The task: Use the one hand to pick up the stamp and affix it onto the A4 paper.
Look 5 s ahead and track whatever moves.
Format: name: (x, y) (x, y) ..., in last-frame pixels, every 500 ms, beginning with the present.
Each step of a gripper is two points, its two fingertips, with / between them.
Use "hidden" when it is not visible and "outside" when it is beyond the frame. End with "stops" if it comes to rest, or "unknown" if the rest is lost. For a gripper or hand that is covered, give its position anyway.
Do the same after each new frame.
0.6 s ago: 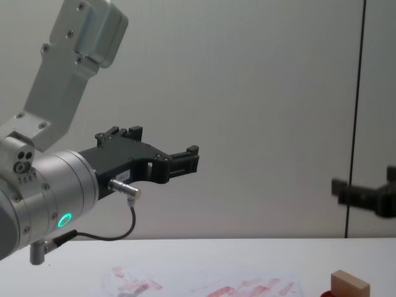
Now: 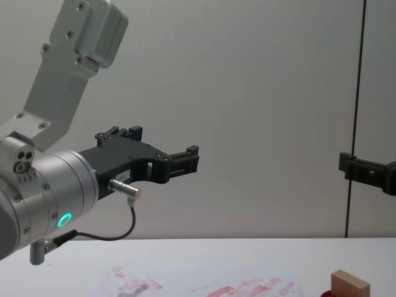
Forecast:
wooden block stamp: (350, 287) (350, 287) (350, 287) (350, 287) (350, 287) (350, 287) (350, 287) (349, 284) (340, 270) (317, 251) (281, 253)
robot's right gripper: (337, 164)/(392, 154) (337, 164)/(392, 154) (344, 173)/outside (369, 231)/outside (353, 267)/outside (333, 285)/(382, 265) (324, 294)/(366, 275) (329, 292)/(352, 281) (332, 286)/(343, 281) (299, 243)/(309, 239) (261, 252)/(271, 247)

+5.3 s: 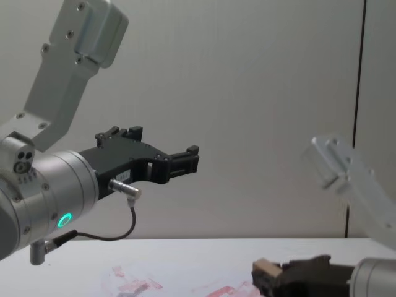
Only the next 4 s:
wooden block stamp: (269, 276) (267, 296) (284, 269) (301, 242) (324, 225) (349, 250) (350, 267) (348, 283) (348, 286)
robot's right gripper: (253, 281)/(263, 275) outside outside (259, 241)/(270, 237) (310, 225)/(321, 223) (335, 251)/(346, 248) (334, 271)/(344, 267) (324, 280)/(344, 271) (313, 287)/(353, 269)

